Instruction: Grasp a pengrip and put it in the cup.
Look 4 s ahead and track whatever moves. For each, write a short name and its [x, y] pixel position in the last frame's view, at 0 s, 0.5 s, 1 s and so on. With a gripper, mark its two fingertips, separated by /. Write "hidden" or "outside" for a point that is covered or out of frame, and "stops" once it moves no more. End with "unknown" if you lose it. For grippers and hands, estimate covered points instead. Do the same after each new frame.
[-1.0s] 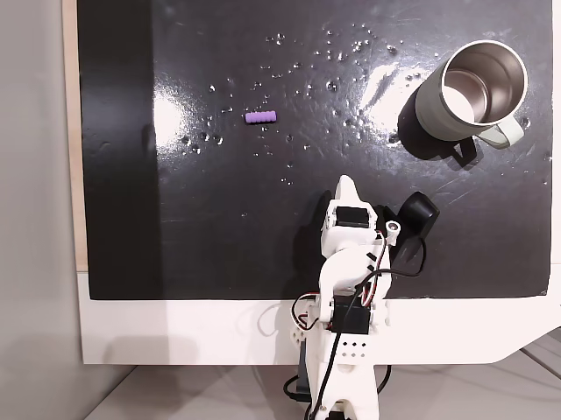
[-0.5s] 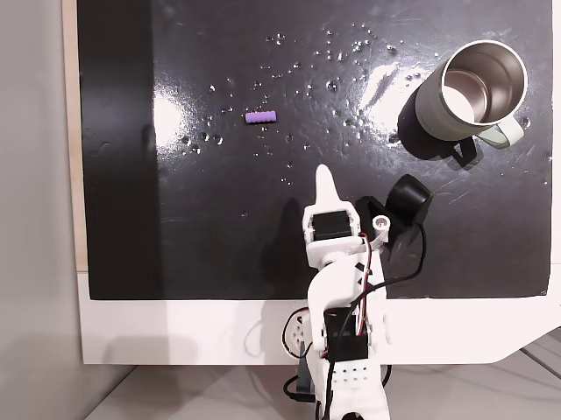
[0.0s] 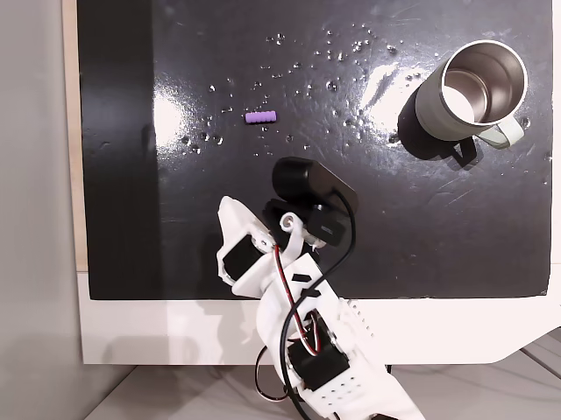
purple pen grip: [260, 116] hidden hidden hidden hidden hidden hidden hidden [434, 115]
gripper: [233, 201]/[233, 201] [202, 166]/[194, 160] [200, 133]/[185, 104] [251, 114]/[248, 78] [258, 125]/[256, 92] [262, 135]/[261, 121] [266, 132]/[266, 132] [297, 117]/[297, 116] [432, 124]/[432, 123]

